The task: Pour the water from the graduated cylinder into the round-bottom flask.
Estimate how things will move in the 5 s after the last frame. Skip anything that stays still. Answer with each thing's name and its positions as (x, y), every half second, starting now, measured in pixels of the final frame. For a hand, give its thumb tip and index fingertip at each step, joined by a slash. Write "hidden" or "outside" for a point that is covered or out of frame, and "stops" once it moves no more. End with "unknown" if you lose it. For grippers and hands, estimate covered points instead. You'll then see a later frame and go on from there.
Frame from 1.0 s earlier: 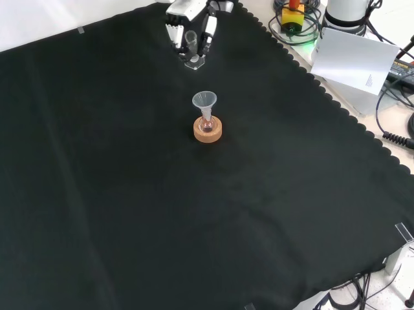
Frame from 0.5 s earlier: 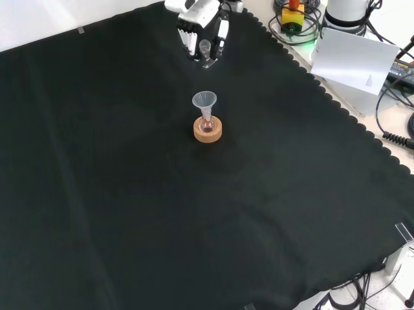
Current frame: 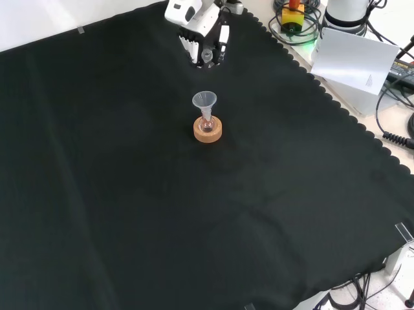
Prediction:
clear graduated cylinder: (208, 56) (208, 57) (208, 59) (208, 61) (208, 64) (208, 67) (208, 69) (208, 70) (207, 68) (208, 68) (210, 72)
white five-fingered robot hand: (217, 61)/(201, 66) (217, 64)/(201, 69) (217, 65)/(202, 72) (217, 66)/(201, 75) (216, 68)/(201, 77) (216, 70)/(201, 80) (216, 71)/(201, 82) (217, 71)/(202, 82) (215, 69)/(201, 80) (216, 70)/(201, 81) (218, 73)/(203, 85)

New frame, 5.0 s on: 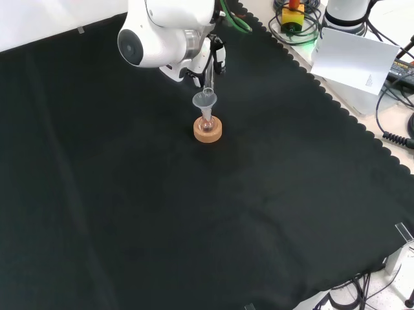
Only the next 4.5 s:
clear graduated cylinder: (210, 72) (210, 71) (210, 71) (210, 71) (211, 70) (211, 70) (211, 70) (210, 70) (208, 65) (205, 59)
white five-fingered robot hand: (218, 73)/(203, 85) (218, 71)/(203, 83) (218, 70)/(203, 83) (218, 69)/(204, 82) (219, 69)/(204, 81) (219, 68)/(204, 81) (219, 68)/(204, 81) (219, 68)/(204, 80) (216, 65)/(200, 75) (213, 62)/(197, 70)

